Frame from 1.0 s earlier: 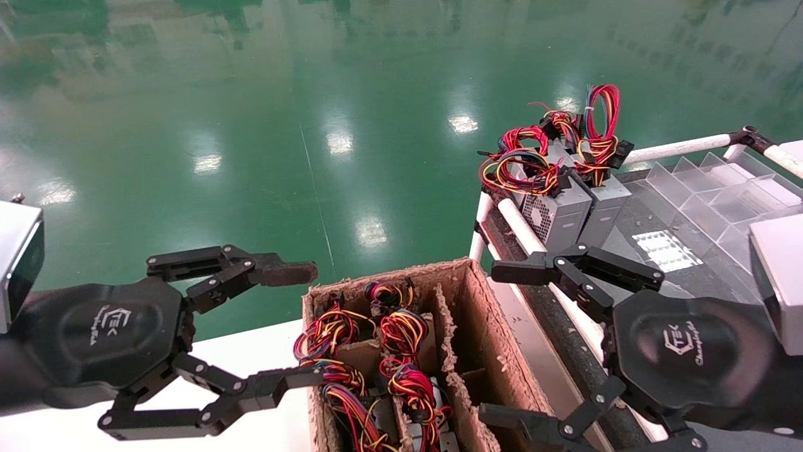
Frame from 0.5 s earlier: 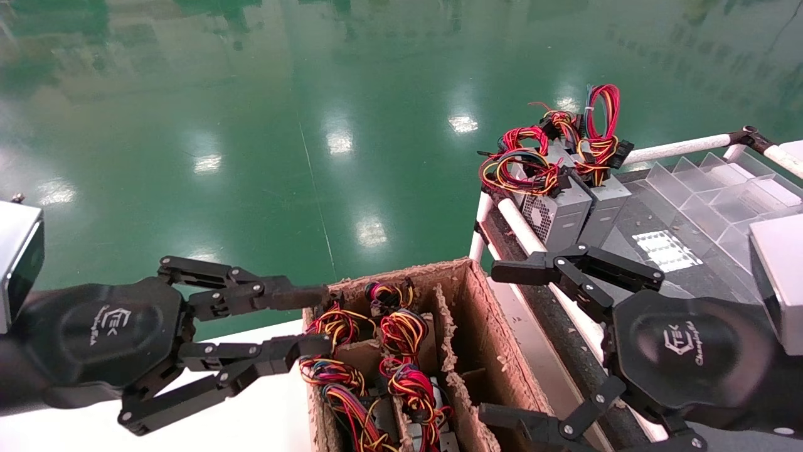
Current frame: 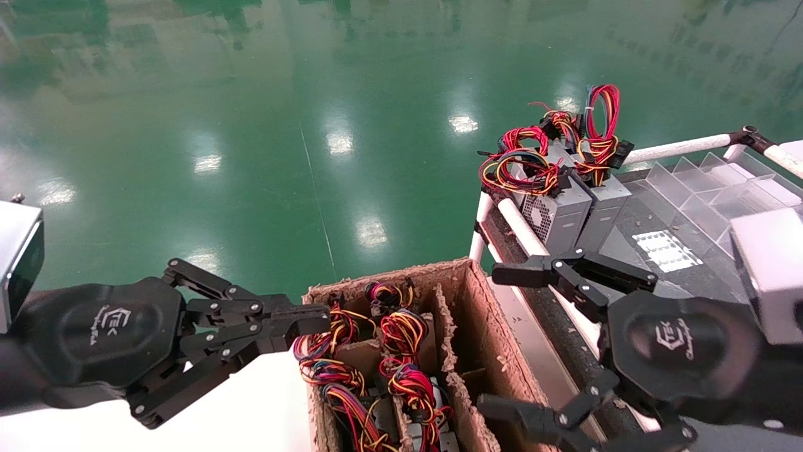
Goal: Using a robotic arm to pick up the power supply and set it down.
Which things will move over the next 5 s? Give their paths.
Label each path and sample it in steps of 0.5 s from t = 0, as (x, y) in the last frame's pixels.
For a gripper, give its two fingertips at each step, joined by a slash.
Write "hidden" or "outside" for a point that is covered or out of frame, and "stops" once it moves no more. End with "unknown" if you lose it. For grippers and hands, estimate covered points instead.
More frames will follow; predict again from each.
gray power supply with bundled cables: (422, 422) (422, 422) (422, 422) (422, 422) (422, 422) (422, 423) (465, 392) (540, 342) (615, 291) (690, 241) (681, 213)
robot's left gripper: (331, 328)/(330, 310) (331, 322)/(331, 315) (331, 327)/(331, 311) (326, 350)/(326, 291) (312, 382)/(314, 269) (303, 396)/(306, 261) stops
robot's right gripper: (486, 395)/(495, 293) (467, 378)/(483, 306) (420, 407)/(436, 345) (403, 426)/(417, 369) (404, 427)/(413, 389) (412, 409)/(416, 396) (459, 325)/(460, 319) (565, 192)/(568, 187) (688, 144)/(692, 140) (743, 141)/(748, 137) (715, 134)/(719, 131)

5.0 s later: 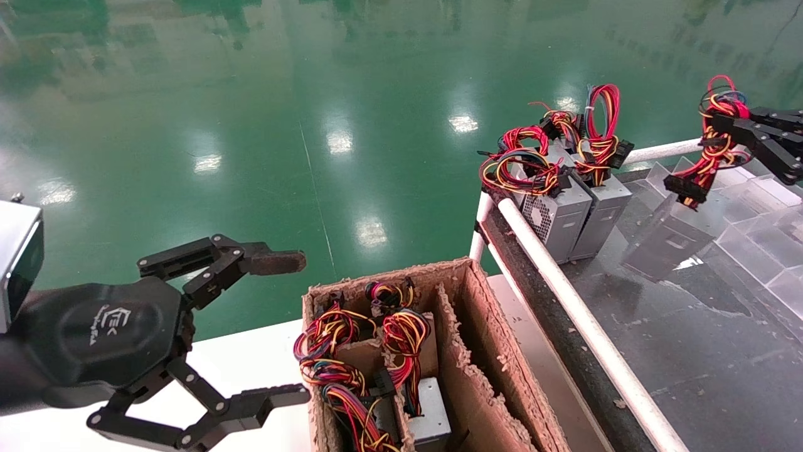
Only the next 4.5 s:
gray power supply with bundled cables: (681, 213) (649, 223) (647, 205) (636, 190) (625, 187) stops
robot's right gripper: (715, 134)/(719, 131) (685, 140)/(689, 137) (666, 122)/(671, 119) (636, 112)/(640, 109) (616, 112)/(619, 108) (621, 115)/(626, 110) (614, 123)/(630, 107) (633, 84)/(670, 52) (617, 88)/(662, 47) (580, 126)/(619, 78)

